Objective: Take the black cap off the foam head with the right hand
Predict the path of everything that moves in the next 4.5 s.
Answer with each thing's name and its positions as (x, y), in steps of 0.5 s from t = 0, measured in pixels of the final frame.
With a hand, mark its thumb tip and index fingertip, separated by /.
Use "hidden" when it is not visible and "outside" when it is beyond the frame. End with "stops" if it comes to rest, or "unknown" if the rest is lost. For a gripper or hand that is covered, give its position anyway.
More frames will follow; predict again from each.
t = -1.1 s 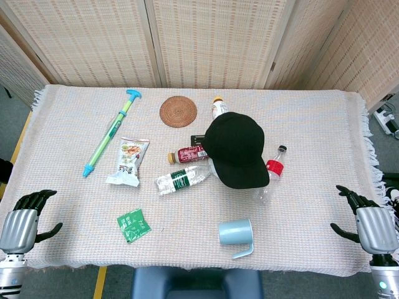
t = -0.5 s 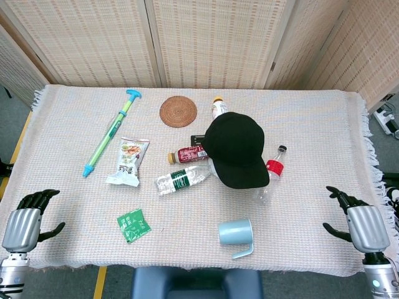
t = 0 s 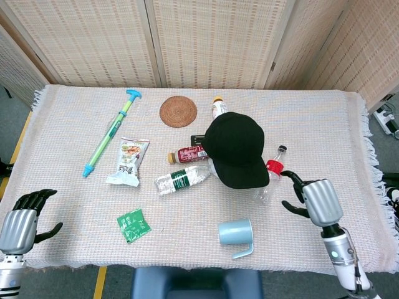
black baseball cap: (236, 150) (236, 150) (236, 149) (232, 136) (245, 114) (261, 102) (296, 112) (303, 138) (297, 150) (296, 150)
left robot hand: (62, 223)/(57, 191) (59, 224)/(54, 191) (59, 223)/(53, 191) (60, 222)/(55, 190) (61, 222)/(56, 189) (62, 221)/(57, 188) (66, 222)/(61, 190) (68, 224)/(65, 191) (68, 225)/(64, 192) (66, 224)/(62, 191)
right robot hand: (282, 202)/(281, 173) (258, 191)/(262, 164) (258, 184)/(260, 165) (259, 164)/(261, 155) (261, 137)/(266, 129) (267, 122)/(272, 110) (302, 132)/(307, 120) (310, 159)/(313, 146) (301, 179)/(304, 154) (314, 187)/(322, 144)

